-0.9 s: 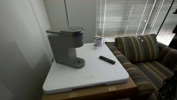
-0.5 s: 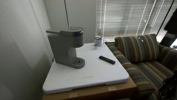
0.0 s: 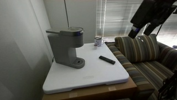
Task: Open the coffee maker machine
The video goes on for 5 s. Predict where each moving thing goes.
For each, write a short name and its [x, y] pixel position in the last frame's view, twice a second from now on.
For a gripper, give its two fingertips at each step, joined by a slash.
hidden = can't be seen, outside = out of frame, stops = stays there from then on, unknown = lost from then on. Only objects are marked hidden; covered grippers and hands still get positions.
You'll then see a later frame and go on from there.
gripper: [144, 34]/[131, 36] [140, 35]/[126, 36] [130, 32]/[121, 36] [116, 29]/[110, 33] [114, 30]/[108, 33] [103, 27]/[98, 31] [92, 22]/[90, 25] [96, 31]/[96, 36] [90, 34]/[88, 38] [85, 35]/[85, 35] [85, 35]/[85, 35]

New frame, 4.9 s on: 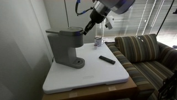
gray coffee maker lid: [71, 31] [71, 31] [71, 30] [71, 29] [71, 28] stops
gripper: [85, 34]/[85, 34] [84, 34]/[84, 34] [84, 29]/[83, 29] [83, 27]/[83, 27] [82, 24]/[82, 24] [81, 20]/[81, 20] [77, 13]/[76, 13] [75, 11]/[75, 11] [75, 7]/[72, 9] outside/[71, 3] outside/[70, 1]

